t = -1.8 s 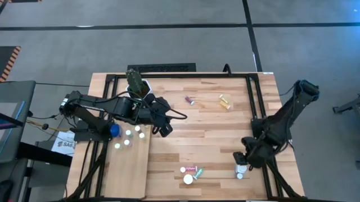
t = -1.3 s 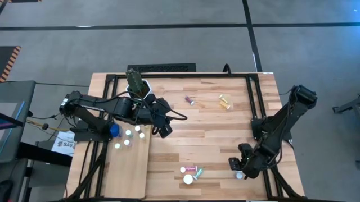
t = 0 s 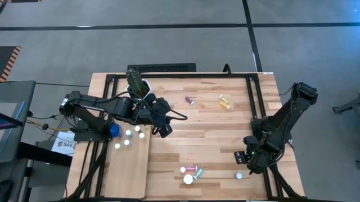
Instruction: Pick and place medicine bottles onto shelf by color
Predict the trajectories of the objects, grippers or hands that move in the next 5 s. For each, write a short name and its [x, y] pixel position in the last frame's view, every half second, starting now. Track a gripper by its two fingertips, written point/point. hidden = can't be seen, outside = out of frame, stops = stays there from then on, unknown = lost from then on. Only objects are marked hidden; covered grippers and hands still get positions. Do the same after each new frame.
large white bottle with blue label: hidden hidden [244, 159] [228, 147] [213, 134] [208, 128] [206, 127] [202, 126] [203, 128] [204, 129] [193, 130]
robot's left gripper: [169, 110]/[172, 117] [169, 109]/[173, 116] [173, 109]/[176, 117] [176, 118]/[179, 126] [193, 134]/[192, 143] [196, 116]/[198, 128] [201, 114]/[203, 126] [203, 122]/[204, 133] [203, 126]/[203, 132] stops
robot's right gripper: [242, 159]/[251, 158] [242, 156]/[251, 155] [242, 157]/[248, 156] [230, 150]/[235, 147] [213, 134]/[217, 130] [212, 128]/[215, 124] [209, 128]/[210, 122] [202, 130]/[203, 123] [205, 132]/[205, 124] [206, 134]/[206, 126] [216, 130]/[216, 120]

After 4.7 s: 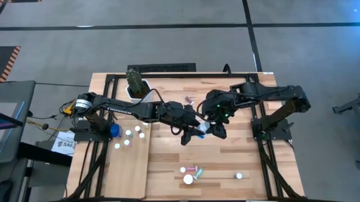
large white bottle with blue label: [204, 128] [186, 131] [168, 134] [151, 137] [143, 146] [137, 155] [135, 157] [135, 159] [135, 158] [135, 158] [137, 155]
robot's left gripper: [204, 126]/[204, 131] [202, 124]/[202, 129] [174, 121]/[177, 125] [150, 135]/[154, 140] [142, 145]/[145, 150] [137, 153]/[138, 158] [136, 156]/[137, 161] [136, 157]/[137, 162] [136, 157]/[137, 162] [136, 156]/[137, 161] [138, 154]/[139, 159]
robot's right gripper: [207, 134]/[207, 125] [222, 124]/[223, 113] [230, 121]/[233, 111] [217, 128]/[220, 119] [212, 128]/[216, 118] [209, 126]/[212, 116] [214, 123]/[220, 115] [207, 124]/[214, 119] [200, 143]/[200, 134] [206, 141]/[204, 132] [212, 136]/[210, 128]

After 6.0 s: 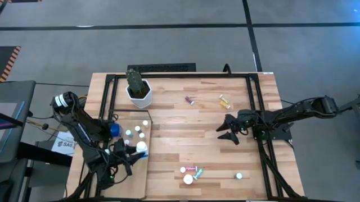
large white bottle with blue label: [142, 149] [137, 155] [133, 160] [133, 158] [137, 154] [138, 155] [138, 155] [137, 156] stops
robot's left gripper: [143, 148]/[144, 152] [142, 151]/[143, 156] [133, 161]/[133, 167] [132, 157]/[132, 163] [137, 151]/[138, 156] [138, 154]/[139, 159] [138, 154]/[139, 159] [139, 154]/[139, 159] [137, 155]/[138, 162] stops

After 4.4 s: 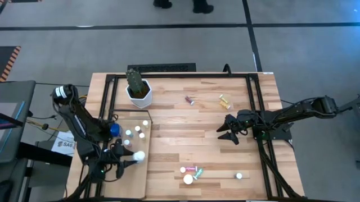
large white bottle with blue label: [139, 157] [139, 158] [139, 158] [139, 158] [139, 158] [140, 157] [141, 156] [143, 154] [148, 150] [144, 150] [141, 151]
robot's left gripper: [136, 155]/[137, 162] [135, 154]/[136, 161] [137, 154]/[138, 162] [141, 152]/[142, 160] [143, 151]/[143, 160] [143, 152]/[143, 161] [145, 153]/[145, 159] [150, 148]/[150, 154] [153, 145]/[154, 152] [147, 146]/[149, 152] [143, 148]/[145, 154]

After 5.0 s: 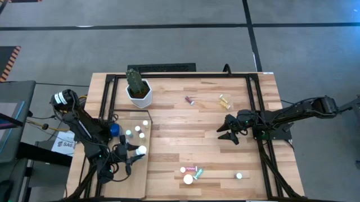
small pink bottle with white cap: [128, 143] [128, 143] [128, 142] [129, 141] [130, 140] [130, 140] [130, 140] [130, 140] [130, 140] [132, 138] [169, 125]

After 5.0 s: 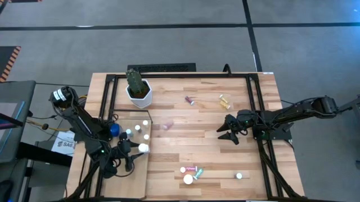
large white bottle with blue label: [144, 148] [144, 148] [144, 148] hidden hidden hidden hidden hidden hidden hidden [132, 144]
small pink bottle with white cap: [168, 125] [178, 125] stops
robot's left gripper: [142, 146]/[143, 153] [140, 143]/[142, 151] [147, 143]/[148, 151] [155, 150]/[155, 158] [151, 147]/[151, 155] [140, 145]/[140, 153] [133, 138]/[134, 146] [137, 135]/[138, 143] [154, 134]/[156, 142] [172, 126]/[175, 134] [176, 119]/[180, 126]

